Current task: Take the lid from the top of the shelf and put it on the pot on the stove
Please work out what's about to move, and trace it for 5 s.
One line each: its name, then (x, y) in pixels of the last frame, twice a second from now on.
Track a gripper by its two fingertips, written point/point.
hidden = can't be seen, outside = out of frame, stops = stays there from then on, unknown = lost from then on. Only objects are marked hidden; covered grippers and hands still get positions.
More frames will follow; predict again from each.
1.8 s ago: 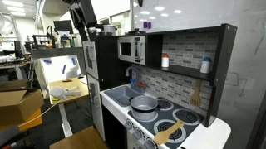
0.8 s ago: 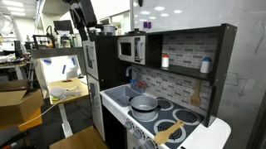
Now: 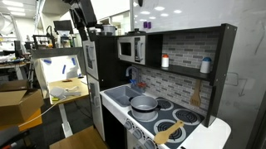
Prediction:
gripper: (95, 40)/(86, 40) (95, 40)/(86, 40) (95, 40)/(86, 40) (95, 40)/(86, 40) (95, 40)/(86, 40) (95, 40)/(86, 40) (95, 40)/(86, 40) (101, 32)/(91, 33) (120, 9)/(107, 15) (134, 9)/(120, 15) (139, 10)/(124, 16)

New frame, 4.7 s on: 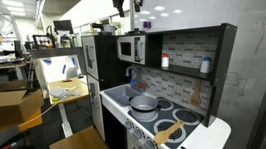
gripper: (138, 12)/(124, 17) (139, 11)/(124, 16) (139, 11)/(124, 16) (139, 11)/(124, 16) (143, 5)/(127, 12) (145, 13)/(129, 18) (146, 18)/(131, 22) (148, 22)/(134, 25) (147, 25)/(133, 26) (145, 27)/(131, 28) (143, 29)/(130, 29)

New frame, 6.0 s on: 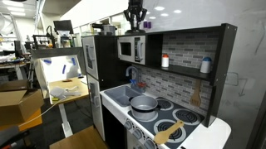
black pot lid: (136, 32) (135, 21) (133, 19) (126, 23) (120, 35) (113, 46) (116, 56) (123, 66) (128, 74) stops
gripper: (138, 29)/(133, 29) (139, 18)/(134, 18) (137, 16)/(132, 17) (129, 19)/(126, 20) (120, 27)/(117, 27) (113, 43)/(111, 42) (117, 55)/(114, 54) (124, 64)/(122, 63) (130, 71)/(128, 69) stops

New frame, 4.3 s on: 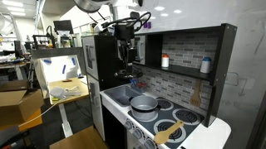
black pot lid: (128, 74) (128, 74) (128, 74) (128, 74) (129, 76) (131, 81) (135, 85) (137, 88) (140, 92) (142, 95) (144, 98)
gripper: (130, 71)/(128, 69) (130, 71)/(128, 69) (130, 71)/(128, 69) (130, 71)/(128, 69) (130, 72)/(127, 70) (133, 78)/(130, 76) (137, 83)/(134, 80) (139, 85)/(136, 82) (140, 91)/(138, 88) (142, 94)/(140, 91) (146, 96)/(143, 92)

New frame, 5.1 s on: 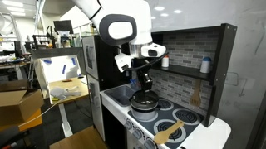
gripper: (147, 95)/(144, 92) (148, 96)/(145, 93) (147, 96)/(145, 93) (143, 98)/(140, 94) (142, 98)/(139, 95) (143, 99)/(141, 95) (143, 99)/(141, 95) (143, 98)/(140, 94) (143, 97)/(140, 94) (144, 98)/(139, 91) (145, 98)/(138, 88)

